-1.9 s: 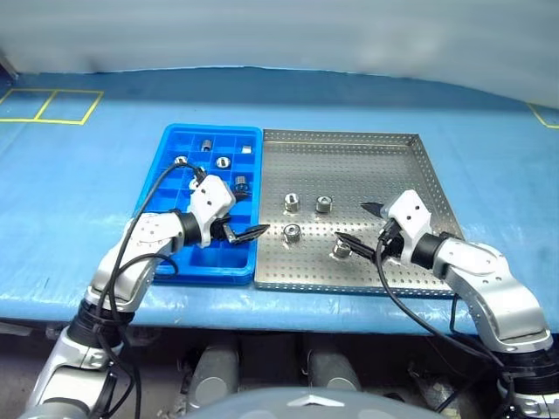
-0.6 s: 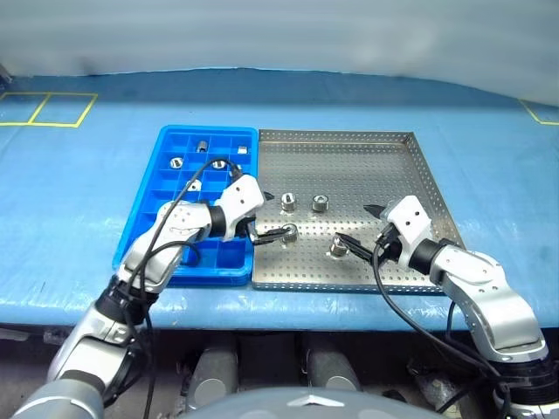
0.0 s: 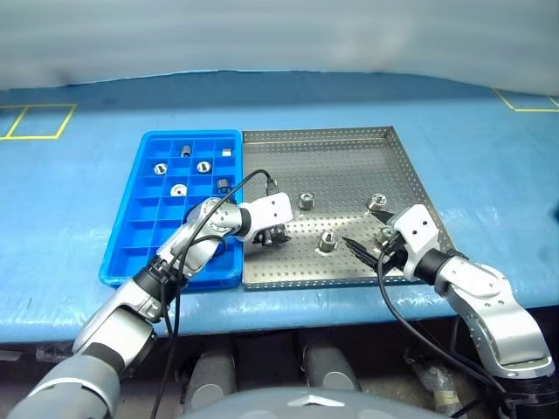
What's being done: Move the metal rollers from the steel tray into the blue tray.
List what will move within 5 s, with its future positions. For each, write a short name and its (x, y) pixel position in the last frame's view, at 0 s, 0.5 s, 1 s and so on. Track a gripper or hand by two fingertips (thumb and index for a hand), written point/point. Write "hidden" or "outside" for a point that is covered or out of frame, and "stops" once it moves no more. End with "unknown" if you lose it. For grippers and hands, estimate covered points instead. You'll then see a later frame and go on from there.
metal roller: (276, 233) (271, 230) hidden hidden hidden hidden (252, 217) stops
metal roller: hidden hidden hidden hidden hidden hidden (275, 202) (274, 202) (274, 203) (273, 203) (276, 186)
left gripper: (291, 238)/(284, 223) (290, 231)/(281, 219) (280, 232)/(275, 218) (271, 232)/(269, 218) (265, 230)/(268, 212) (262, 227)/(276, 197) (264, 224)/(285, 188) (272, 219)/(281, 199) (276, 216)/(280, 201) (276, 211)/(279, 199) (285, 192)/(281, 181)
right gripper: (341, 237)/(369, 210) (340, 231)/(368, 207) (336, 231)/(365, 205) (333, 230)/(361, 204) (332, 228)/(360, 202) (330, 227)/(360, 201) (328, 224)/(358, 198) (328, 226)/(357, 200) (327, 227)/(357, 202) (326, 228)/(356, 203) (319, 229)/(348, 203)

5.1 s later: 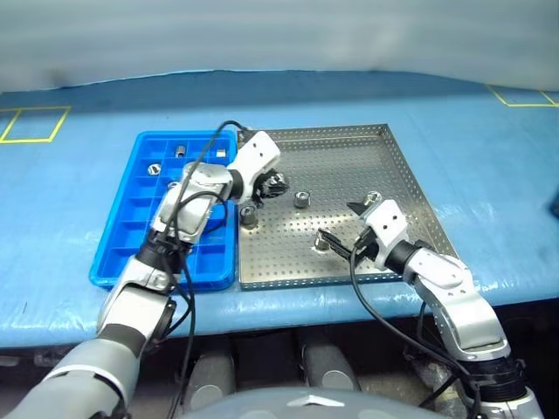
metal roller: (248, 216) (254, 214) (260, 214) (265, 214) (252, 216) (244, 221) (240, 222) (245, 216) (264, 214) (271, 214) (275, 214)
metal roller: (277, 182) (201, 182) (158, 200) hidden (145, 209) (128, 219) (123, 221) hidden (160, 202) (169, 198) (174, 196)
metal roller: (301, 200) (308, 200) (315, 202) (320, 203) (306, 200) (291, 200) (285, 192) (229, 185) (155, 230) (145, 244) hidden
metal roller: (323, 240) (329, 240) (335, 242) (341, 244) (327, 241) (315, 237) (312, 237) (321, 238) hidden hidden (348, 248)
metal roller: hidden (391, 237) (397, 240) hidden (384, 237) (371, 228) (369, 227) (382, 233) (401, 244) (408, 247) (412, 250)
metal roller: (372, 200) (380, 203) (388, 205) hidden (376, 201) (360, 195) (357, 194) (369, 198) (391, 208) (399, 212) (404, 215)
perforated steel tray: (333, 202) (340, 203) (347, 205) (352, 206) (337, 203) (322, 200) (319, 200) (330, 202) (351, 206) (359, 208) (363, 209)
blue compartment tray: (175, 209) (182, 207) (190, 205) (196, 203) (178, 208) (161, 216) (157, 217) (170, 211) (195, 203) (203, 201) (208, 201)
left gripper: (287, 188)/(282, 176) (209, 190)/(206, 177) (167, 206)/(166, 192) (218, 160)/(188, 157) (309, 189)/(290, 176) (305, 207)/(297, 192) (297, 195)/(289, 184) (247, 189)/(234, 178) (176, 230)/(162, 223) (196, 233)/(176, 220) (278, 201)/(251, 176)
right gripper: (318, 230)/(347, 203) (293, 232)/(319, 204) (293, 230)/(320, 203) (306, 225)/(334, 199) (329, 230)/(360, 206) (331, 233)/(363, 211) (327, 228)/(359, 204) (283, 244)/(306, 212) (280, 250)/(300, 217) (292, 248)/(314, 218) (319, 248)/(345, 221)
bare human hand on the right: outside outside (540, 407)/(539, 377) (504, 399)/(497, 359) outside outside outside outside outside outside outside

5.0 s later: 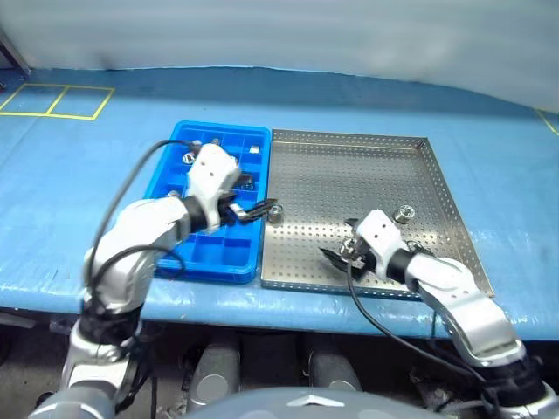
metal roller: (275, 214) hidden hidden hidden (257, 215) (263, 214) (267, 214) stops
metal roller: (174, 196) (141, 211) (114, 227) (111, 228) hidden hidden hidden hidden hidden hidden hidden
metal roller: hidden (126, 264) (101, 281) (99, 283) hidden hidden hidden hidden hidden hidden hidden
metal roller: (348, 248) (325, 238) (304, 230) (264, 207) (198, 201) (186, 218) hidden hidden hidden (181, 223) (184, 223)
metal roller: (412, 250) (384, 234) (360, 223) (372, 229) (392, 237) hidden hidden hidden (404, 246) (406, 247) (409, 248)
metal roller: (404, 215) (373, 200) (348, 190) (360, 196) (384, 205) (390, 207) (394, 210) (395, 210) stops
perforated steel tray: (363, 209) (333, 202) (310, 199) (321, 201) (344, 204) (351, 206) (354, 207) (355, 208) stops
blue compartment tray: (208, 201) (175, 209) (147, 223) (159, 217) (186, 206) (194, 203) (198, 203) (199, 203) stops
left gripper: (278, 201)/(251, 176) (328, 249)/(318, 220) (314, 239)/(310, 223) (277, 214)/(269, 200) (215, 201)/(201, 191) (212, 209)/(190, 202) (235, 214)/(209, 197) (230, 218)/(205, 200) (222, 216)/(195, 200) (218, 213)/(188, 199) (215, 218)/(186, 205)
right gripper: (319, 248)/(345, 221) (345, 264)/(382, 247) (350, 258)/(387, 235) (315, 249)/(343, 221) (295, 242)/(320, 213) (290, 236)/(315, 208) (278, 221)/(299, 197) (267, 223)/(285, 202) (260, 215)/(275, 198) (263, 197)/(273, 183) (264, 209)/(279, 192)
gloved human hand on the right: outside outside outside outside outside outside (545, 315)/(532, 307) (535, 292)/(522, 286) (534, 291)/(521, 286) (535, 293)/(522, 287) (539, 298)/(527, 292)

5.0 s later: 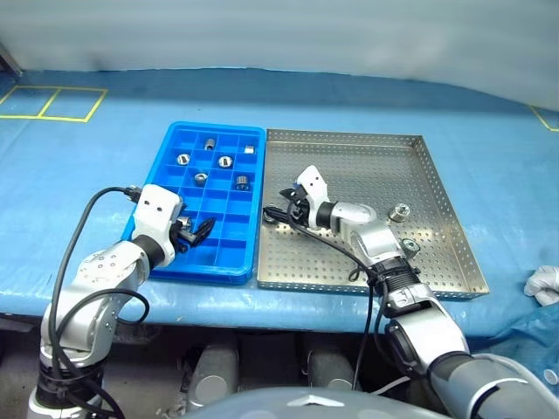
metal roller: (271, 215) (273, 213) (273, 205) (248, 205) (237, 202) (220, 195) (204, 188) (209, 182) (211, 185) (209, 196) hidden
metal roller: hidden hidden (166, 198) (146, 198) (146, 193) (152, 191) (157, 189) (161, 187) (161, 187) (165, 186) (149, 192)
metal roller: hidden hidden hidden hidden hidden hidden (133, 236) (135, 235) (136, 235) hidden (124, 243)
metal roller: (184, 223) (183, 223) (182, 223) (162, 223) (161, 218) (165, 217) (169, 215) (172, 213) (172, 213) (176, 212) (162, 218)
metal roller: (409, 248) (407, 248) (410, 248) hidden hidden hidden (390, 268) (393, 271) (393, 271) (397, 272) (380, 267)
metal roller: (399, 212) (398, 212) (400, 212) (381, 222) (379, 226) (383, 228) (387, 230) (390, 232) (390, 232) (394, 235) hidden
perforated steel tray: (359, 209) (358, 209) (359, 209) (338, 215) (337, 219) (341, 221) (345, 223) (348, 223) (348, 223) (351, 224) (335, 220)
blue compartment tray: (204, 202) (203, 202) (202, 202) (179, 200) (179, 197) (184, 195) (189, 194) (193, 193) (193, 193) (197, 192) (182, 197)
left gripper: (215, 218)/(186, 205) (212, 219)/(183, 205) (201, 213)/(172, 200) (192, 225)/(160, 215) (185, 227)/(152, 217) (174, 225)/(140, 215) (162, 224)/(128, 214) (166, 230)/(130, 221) (171, 233)/(138, 223) (190, 223)/(157, 212) (262, 206)/(235, 189)
right gripper: (264, 209)/(279, 192) (261, 218)/(276, 204) (262, 210)/(277, 195) (237, 212)/(250, 195) (227, 210)/(239, 193) (210, 203)/(223, 185) (194, 196)/(207, 178) (200, 189)/(213, 175) (203, 193)/(215, 175) (199, 172)/(218, 155) (293, 191)/(318, 170)
gloved human hand on the right: (539, 298)/(527, 292) (537, 297)/(525, 291) (538, 297)/(526, 291) (526, 291)/(510, 280) (503, 281)/(485, 265) (487, 282)/(471, 269) (470, 283)/(458, 273) (472, 287)/(460, 277) (472, 286)/(460, 277) (476, 290)/(464, 278) (470, 261)/(458, 251)

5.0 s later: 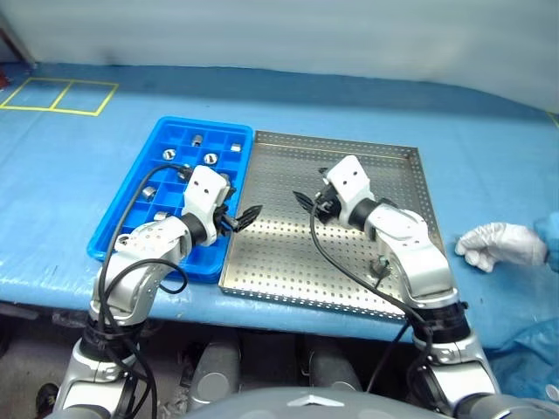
metal roller: hidden (175, 208) (172, 209) (170, 209) (175, 208) (179, 206) (182, 205) (184, 205) (189, 203) hidden hidden
metal roller: (149, 192) (126, 204) (123, 206) (121, 207) (125, 204) (130, 202) (133, 201) hidden hidden (170, 184) (170, 184)
metal roller: (124, 243) (104, 258) (101, 260) (99, 262) (103, 259) (107, 255) (110, 253) hidden hidden (143, 231) (142, 230)
metal roller: (162, 218) (141, 230) (139, 231) (137, 232) (141, 230) (146, 228) (148, 227) hidden hidden (181, 210) (181, 210)
metal roller: (380, 267) (366, 256) (367, 261) (369, 264) (344, 254) (319, 243) (296, 229) (268, 204) (226, 199) (192, 223) (197, 239)
metal roller: hidden (360, 219) (356, 220) (355, 216) (359, 218) (364, 219) (368, 220) (370, 221) (379, 226) (398, 237) (400, 238)
perforated steel tray: (335, 220) (315, 216) (314, 215) (313, 215) (317, 216) (321, 217) (325, 218) (326, 218) (335, 220) (355, 227) (357, 228)
blue compartment tray: (182, 197) (159, 205) (156, 207) (154, 208) (158, 206) (162, 204) (166, 203) (168, 202) (178, 198) (201, 190) (202, 190)
left gripper: (262, 206)/(235, 189) (306, 234)/(289, 209) (309, 239)/(292, 213) (311, 243)/(294, 216) (295, 236)/(276, 213) (278, 230)/(258, 209) (260, 225)/(238, 205) (231, 215)/(207, 198) (190, 209)/(159, 198) (162, 230)/(125, 221) (173, 229)/(138, 218)
right gripper: (293, 191)/(318, 170) (335, 223)/(359, 216) (340, 240)/(360, 231) (342, 251)/(361, 242) (319, 244)/(339, 232) (295, 238)/(318, 222) (275, 229)/(297, 213) (250, 208)/(269, 191) (211, 207)/(227, 188) (176, 233)/(190, 213) (182, 235)/(203, 205)
gloved human hand on the right: (470, 261)/(458, 251) (448, 239)/(435, 232) (398, 236)/(383, 228) (333, 223)/(321, 209) (415, 247)/(401, 237) (497, 271)/(482, 265) (532, 283)/(516, 279) (533, 286)/(518, 281) (541, 298)/(527, 293) (556, 324)/(548, 319) (557, 328)/(550, 324)

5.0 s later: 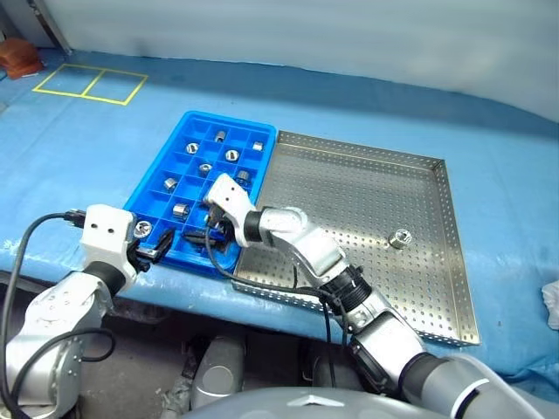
metal roller: hidden (203, 200) (179, 208) (177, 208) (180, 207) (184, 205) (184, 205) (184, 205) (186, 205) (194, 203) (202, 200)
metal roller: (170, 184) (157, 191) (128, 204) (127, 204) (131, 202) (135, 200) (135, 200) (135, 200) (137, 199) (146, 195) (155, 190)
metal roller: (142, 230) (128, 239) (104, 256) (103, 256) (106, 254) (109, 252) (111, 251) (110, 251) hidden hidden hidden
metal roller: (181, 210) hidden (144, 229) (143, 230) (146, 228) (150, 226) (150, 226) (149, 226) (152, 225) (160, 221) (169, 217)
metal roller: (197, 239) hidden hidden hidden hidden hidden hidden hidden hidden hidden (187, 247)
metal roller: (400, 238) (388, 233) (362, 223) (356, 231) (346, 251) (335, 271) (332, 270) (332, 263) (299, 238) (258, 234) (218, 230)
perforated steel tray: (357, 228) (345, 225) (319, 218) (318, 217) (321, 217) (325, 218) (326, 218) (326, 218) (327, 219) (336, 221) (344, 223)
blue compartment tray: (202, 190) (188, 196) (161, 205) (160, 205) (163, 204) (166, 204) (167, 203) (167, 203) (170, 202) (179, 199) (188, 196)
left gripper: (173, 229)/(138, 218) (260, 217)/(235, 199) (302, 226)/(281, 204) (296, 230)/(275, 208) (285, 230)/(263, 209) (274, 229)/(251, 210) (277, 236)/(256, 216) (285, 249)/(266, 226) (261, 241)/(238, 221) (229, 232)/(203, 216) (197, 223)/(168, 210)
right gripper: (182, 235)/(203, 205) (288, 205)/(309, 185) (347, 219)/(367, 207) (344, 225)/(364, 213) (333, 236)/(356, 222) (322, 248)/(348, 230) (317, 263)/(341, 246) (320, 266)/(340, 252) (288, 238)/(308, 222) (249, 227)/(267, 208) (210, 217)/(227, 194)
gloved human hand on the right: (557, 328)/(550, 324) (517, 274)/(505, 268) (419, 200)/(402, 194) (394, 225)/(379, 219) (463, 245)/(448, 235) (532, 264)/(517, 250) (551, 278)/(540, 267) (547, 273)/(533, 264) outside outside outside

